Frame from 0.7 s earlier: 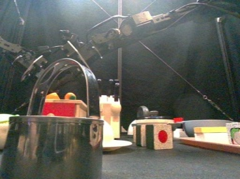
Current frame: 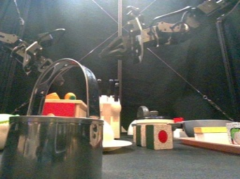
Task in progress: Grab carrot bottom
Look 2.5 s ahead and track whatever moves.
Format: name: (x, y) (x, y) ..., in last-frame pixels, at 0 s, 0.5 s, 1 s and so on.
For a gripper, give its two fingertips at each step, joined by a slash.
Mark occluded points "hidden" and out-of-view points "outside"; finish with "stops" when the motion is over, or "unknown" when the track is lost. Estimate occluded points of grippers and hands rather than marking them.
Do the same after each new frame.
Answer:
left gripper: (60, 84)/(63, 82) (56, 88)/(60, 86) (53, 92)/(58, 89) (54, 96)/(56, 93) (59, 100)/(54, 97) (56, 98)/(57, 96)
right gripper: (100, 56)/(99, 54) (122, 51)/(121, 49) (143, 46)/(143, 44) (152, 45)/(151, 43) (151, 47)/(151, 44) (151, 47)/(151, 44)

